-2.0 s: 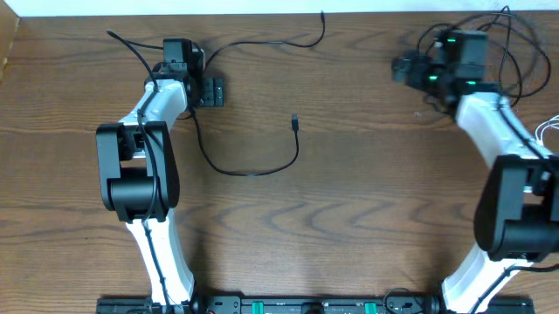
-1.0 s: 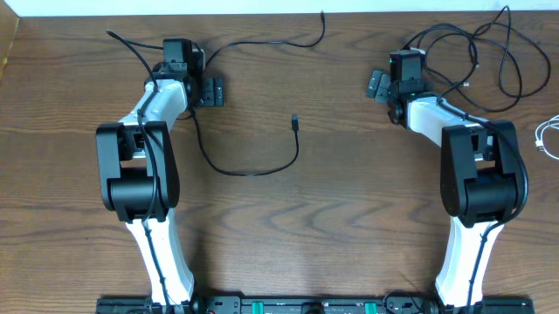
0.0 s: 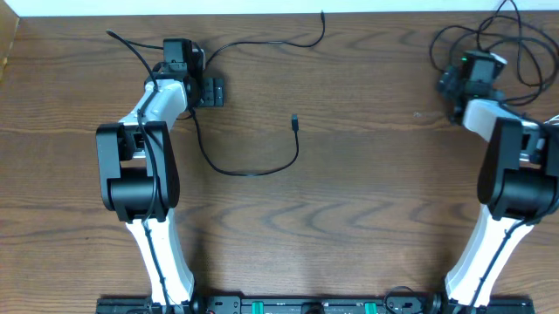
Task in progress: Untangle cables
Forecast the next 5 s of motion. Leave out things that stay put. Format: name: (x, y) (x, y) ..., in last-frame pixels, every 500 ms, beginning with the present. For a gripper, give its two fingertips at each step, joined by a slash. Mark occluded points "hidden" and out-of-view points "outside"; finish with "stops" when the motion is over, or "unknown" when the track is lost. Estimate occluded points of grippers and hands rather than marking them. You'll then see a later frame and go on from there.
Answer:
coiled black cable: (508, 52) (508, 52) (508, 52) (508, 52) (508, 52) (508, 52) (510, 52) (516, 50) (521, 49) (526, 49) (528, 49)
robot's right gripper: (456, 76)/(490, 95) (492, 87)/(524, 110) (481, 95)/(511, 112) (428, 84)/(459, 96) (361, 78)/(395, 81) (361, 61)/(396, 65) (377, 58)/(412, 65) (435, 58)/(470, 71) (482, 66)/(516, 84) (509, 76)/(542, 97) (498, 89)/(537, 109)

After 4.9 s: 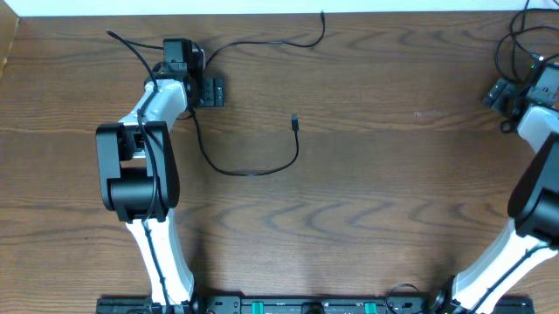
robot's right gripper: (500, 91)/(537, 111) (478, 121)/(516, 144) (490, 141)/(528, 166) (498, 148)/(533, 174) (500, 149)/(531, 178) (526, 159)/(545, 182) (542, 150)/(556, 170) (540, 141)/(557, 168) (557, 134)/outside outside outside

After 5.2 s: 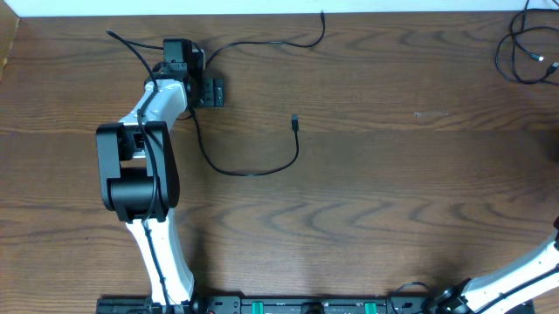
short black USB cable: (248, 101) (248, 101) (248, 101) (248, 101) (248, 101) (248, 101) (248, 101) (248, 101) (258, 98) (269, 94) (295, 93)
robot's left gripper: (186, 94)/(219, 95) (186, 94)/(219, 95) (186, 94)/(219, 95) (186, 93)/(219, 94) (180, 95)/(215, 96) (158, 71)/(199, 72) (156, 78)/(197, 78) (148, 72)/(192, 70) stops
robot's right gripper: outside (477, 101)/(512, 117) (364, 102)/(397, 95) (311, 124)/(337, 104) (273, 150)/(289, 118) (255, 169)/(265, 135) (243, 185)/(250, 150) (243, 187)/(248, 157) (250, 185)/(252, 171) (271, 164)/(271, 164) (336, 141)/(336, 141)

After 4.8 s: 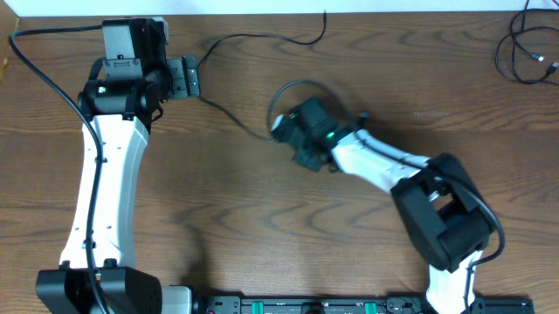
short black USB cable: (275, 92) (325, 94) (370, 110) (372, 110) (360, 94) (330, 95) (323, 96) stops
robot's right gripper: (305, 147)/(305, 147) (373, 146)/(373, 146) (423, 158)/(423, 158) (431, 141)/(431, 141) (390, 138)/(390, 138) (347, 156)/(347, 156) (340, 176)/(337, 156) (331, 135)/(338, 94) (327, 75)/(355, 42) (336, 74)/(364, 48) (325, 81)/(353, 56)

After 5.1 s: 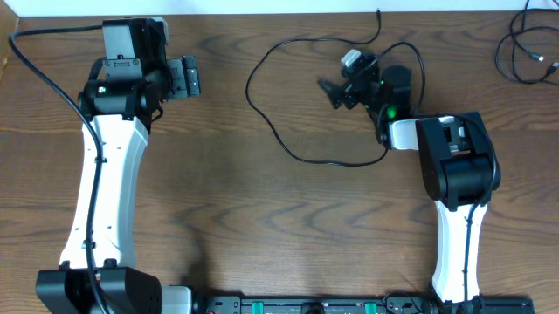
short black USB cable: (320, 97) (320, 97) (320, 97) (322, 95) (328, 91) (368, 108) (375, 129) (380, 136) stops
robot's right gripper: (317, 81)/(342, 54) (282, 104)/(299, 78) (261, 132)/(270, 116) (269, 123)/(269, 122) (293, 117)/(293, 117) (324, 150)/(324, 150) (332, 170)/(332, 170) (349, 168)/(349, 168) (380, 159)/(380, 159) (360, 138)/(377, 134) (337, 125)/(356, 121)

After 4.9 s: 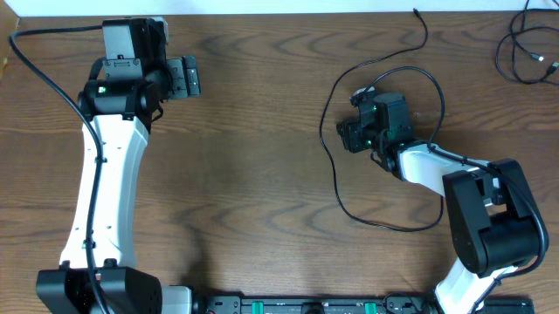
short black USB cable: (380, 136) (380, 136) (380, 136) (380, 136) (382, 134) (405, 138) (454, 103) (483, 74) (483, 70) (486, 93) (502, 110)
robot's right gripper: (338, 126)/(357, 121) (327, 122)/(346, 120) (315, 123)/(334, 121) (318, 124)/(327, 124) (316, 124)/(316, 124) (349, 124)/(349, 124) (444, 69)/(444, 69) (490, 28)/(490, 28) (490, 22)/(490, 22) (513, 48)/(513, 48) (546, 103)/(546, 103)

